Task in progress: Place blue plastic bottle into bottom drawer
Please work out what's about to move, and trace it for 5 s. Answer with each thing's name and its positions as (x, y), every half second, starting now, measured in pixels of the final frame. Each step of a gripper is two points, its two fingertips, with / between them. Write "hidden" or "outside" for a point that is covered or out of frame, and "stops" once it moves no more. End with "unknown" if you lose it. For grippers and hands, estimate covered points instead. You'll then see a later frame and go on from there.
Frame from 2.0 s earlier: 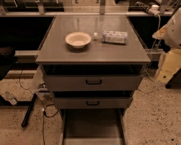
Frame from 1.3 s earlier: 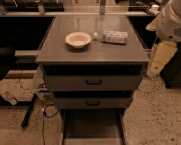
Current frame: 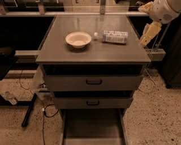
yellow-fingered robot gripper: (141, 46)/(139, 9) (139, 47)/(138, 10) (135, 46)/(136, 13) (129, 48)/(130, 19) (122, 49)/(123, 25) (119, 46)/(123, 23) (117, 44)/(124, 20) (118, 44)/(125, 21) (118, 45)/(124, 22) (117, 47)/(123, 24) (117, 50)/(122, 28)

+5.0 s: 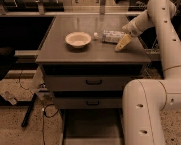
blue-labelled plastic bottle: (112, 37) (111, 37) (111, 37) (110, 36) (110, 36) (110, 35) (111, 31) (117, 29) (131, 19) (143, 9) hidden
yellow-fingered robot gripper: (117, 50)/(122, 28) (116, 47)/(120, 31) (116, 44)/(118, 34) (116, 44)/(118, 34) (116, 44)/(118, 34) (116, 43)/(118, 33) (119, 39)/(120, 29) (126, 37)/(127, 26) (140, 29)/(142, 15) (152, 22)/(154, 5) outside

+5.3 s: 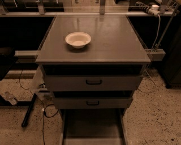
blue-labelled plastic bottle: hidden (154, 1) (152, 14) (149, 23) (140, 34) (127, 53) (117, 77) (114, 91) (112, 94) (114, 101) (114, 109)
yellow-fingered robot gripper: outside (165, 20)/(173, 0) (162, 35)/(173, 12) (157, 45)/(169, 20) (147, 55)/(158, 30) (133, 71)/(142, 49) (123, 93)/(131, 75) (119, 105)/(126, 89) (118, 107)/(124, 91) (120, 112)/(124, 97) (120, 118)/(122, 105)

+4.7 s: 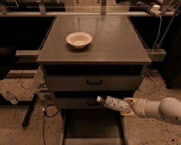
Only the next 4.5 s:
blue-labelled plastic bottle: (115, 104) (113, 110) (111, 114) (106, 120) (102, 124) (99, 126) (98, 127) (98, 127) (99, 127) (100, 128)
yellow-fingered robot gripper: (121, 114)/(124, 99) (119, 119)/(121, 106) (117, 122)/(119, 110) (111, 128)/(114, 116) (107, 131)/(110, 120) (104, 133)/(107, 123) (103, 134)/(105, 124) (103, 134)/(106, 123) (103, 136)/(107, 121) (103, 139)/(108, 119)

